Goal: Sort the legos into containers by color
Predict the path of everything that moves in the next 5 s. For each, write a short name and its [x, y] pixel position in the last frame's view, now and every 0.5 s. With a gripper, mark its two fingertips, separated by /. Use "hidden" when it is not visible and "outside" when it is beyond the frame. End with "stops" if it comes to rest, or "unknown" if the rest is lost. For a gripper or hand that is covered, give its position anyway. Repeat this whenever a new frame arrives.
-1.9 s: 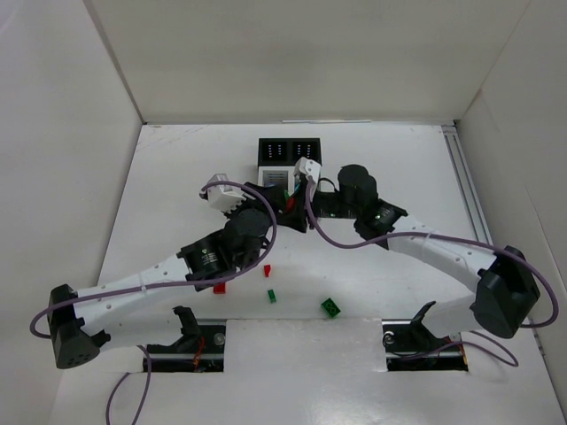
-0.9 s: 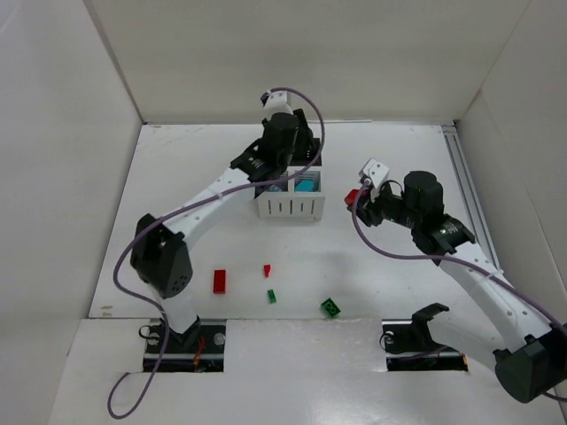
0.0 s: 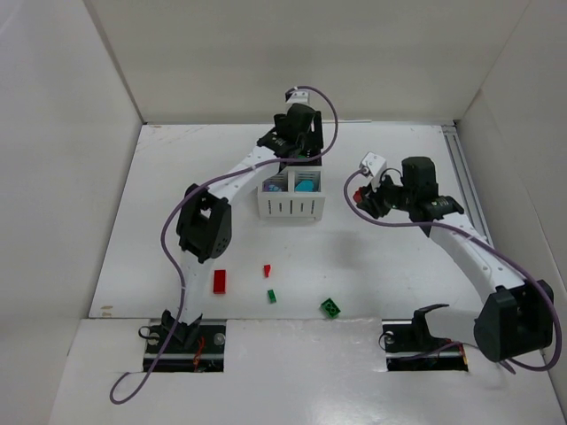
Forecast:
chunky red lego brick: [360, 197] [317, 157] [271, 142] hidden [276, 160] stops
robot's left gripper: [293, 138]/[315, 137] [239, 144]/[271, 135] [209, 216]/[238, 201] [213, 227]/[241, 210] [214, 231]/[240, 213] [217, 244]/[244, 227] [219, 246]/[246, 229] [220, 247]/[247, 230] [226, 252]/[253, 237] [245, 260]/[274, 252] [256, 282]/[286, 279]
robot's right gripper: [357, 204]/[363, 195] [317, 167]/[322, 157] [272, 148]/[276, 139] [270, 155]/[279, 137] [278, 156]/[290, 127] [315, 275]/[324, 245] [319, 312]/[330, 286] [329, 301]/[334, 292] [306, 181]/[313, 171] [305, 152]/[311, 143] [307, 155]/[323, 134]

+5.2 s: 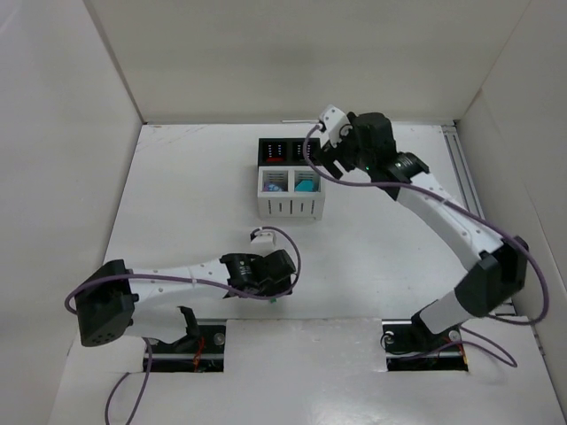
small green lego brick: [272, 296] hidden hidden hidden hidden hidden hidden [304, 159] [304, 159] hidden hidden
robot's left gripper: [261, 289]/[286, 287] [268, 298]/[275, 298] [278, 293]/[281, 293] [306, 220]/[310, 220] [302, 141]/[305, 141] [289, 148]/[308, 149] [262, 154]/[295, 154] [215, 238]/[244, 222] [212, 246]/[238, 227] [212, 246]/[238, 225] [216, 248]/[244, 230]
robot's right gripper: [327, 161]/[347, 138] [360, 187]/[385, 167] [371, 190]/[398, 170] [388, 204]/[416, 187] [392, 205]/[420, 188] [381, 207]/[407, 187] [327, 233]/[342, 205] [267, 279]/[281, 252] [259, 272]/[269, 262] [269, 258]/[273, 254] [282, 147]/[287, 143]

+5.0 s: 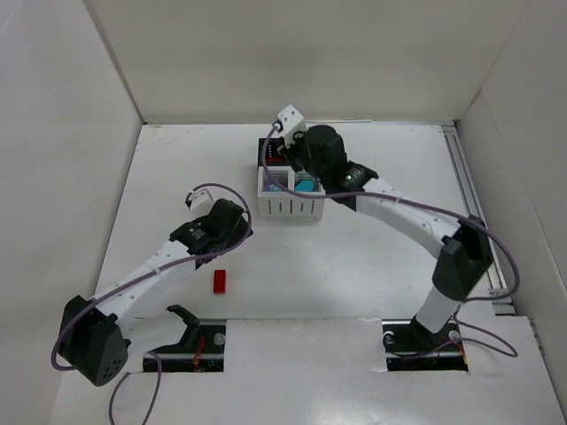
long red lego brick: [220, 282] [220, 282] [220, 282] [220, 282] [222, 281] [237, 276] [256, 248] [269, 206] [291, 157] hidden hidden
robot's left gripper: [216, 248]/[244, 230] [214, 257]/[241, 239] [212, 274]/[237, 253] [210, 271]/[235, 249] [212, 278]/[237, 258] [233, 279]/[250, 269] [248, 255]/[256, 250] [267, 168]/[276, 163] [280, 149]/[289, 146] [281, 147]/[289, 144] [266, 133]/[274, 130]
robot's right gripper: [282, 147]/[287, 143] [263, 155]/[275, 139] [275, 162]/[292, 140] [296, 165]/[315, 143] [305, 163]/[325, 141] [309, 164]/[330, 144] [331, 176]/[355, 156] [372, 195]/[402, 178] [385, 202]/[414, 187] stops

